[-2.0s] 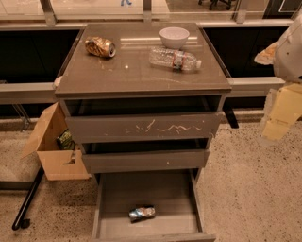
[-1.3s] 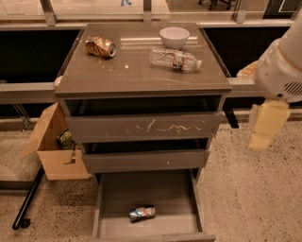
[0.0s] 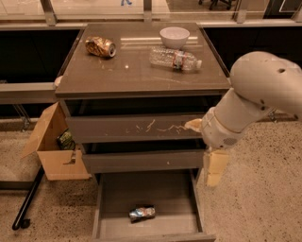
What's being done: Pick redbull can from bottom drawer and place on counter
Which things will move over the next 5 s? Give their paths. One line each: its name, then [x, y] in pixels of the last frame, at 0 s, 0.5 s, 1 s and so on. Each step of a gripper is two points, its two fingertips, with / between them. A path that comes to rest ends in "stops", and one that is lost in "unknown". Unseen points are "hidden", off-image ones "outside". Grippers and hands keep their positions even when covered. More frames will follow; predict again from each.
robot gripper: [185, 125]/[210, 188] [173, 130]/[198, 195] [165, 135]/[185, 199] [161, 137]/[176, 200] [161, 140]/[175, 201] [164, 144]/[179, 201] [167, 151]/[184, 200] [163, 159]/[178, 206] [161, 161]/[176, 208] [156, 169]/[172, 214] [152, 178]/[168, 220]

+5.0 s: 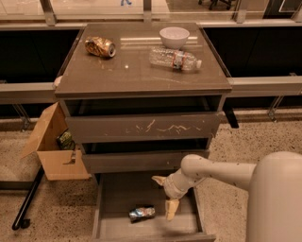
robot gripper: [152, 178]/[168, 220] [149, 184]/[163, 225] [149, 186]/[161, 226] [147, 186]/[159, 226] [143, 187]/[157, 225] [141, 188]/[154, 226] [140, 190]/[151, 227] [139, 193]/[149, 227] [140, 199]/[146, 222] [142, 203]/[145, 218] [144, 202]/[147, 216]

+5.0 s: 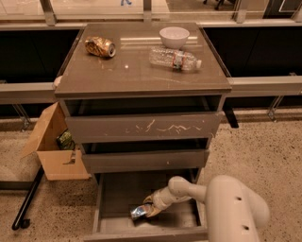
blue and silver Red Bull can: [143, 211] [145, 209] [146, 207] [147, 205] [146, 204] [148, 199] [155, 187] [159, 174] [162, 157] [164, 134] [167, 119]
robot gripper: [144, 202]/[147, 216] [145, 200]/[149, 215] [147, 198]/[151, 213] [147, 196]/[152, 211] [146, 194]/[152, 210] [149, 188]/[154, 205] [157, 176]/[162, 194] [161, 163]/[166, 182] [164, 147]/[168, 167] [168, 124]/[171, 145] [171, 109]/[174, 130]

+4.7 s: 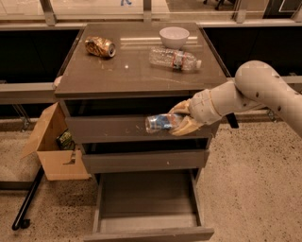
blue and silver Red Bull can: [165, 122] [168, 117] [172, 100] [173, 78] [168, 66] [162, 62] [159, 66] stops
robot gripper: [169, 112]/[172, 133] [172, 107]/[175, 128] [177, 90]/[179, 112] [180, 69]/[180, 91] [176, 58]/[175, 80] [171, 55]/[169, 76] [168, 59]/[164, 78] [167, 60]/[163, 79] [165, 61]/[162, 79] [165, 56]/[163, 83] [168, 50]/[165, 87]

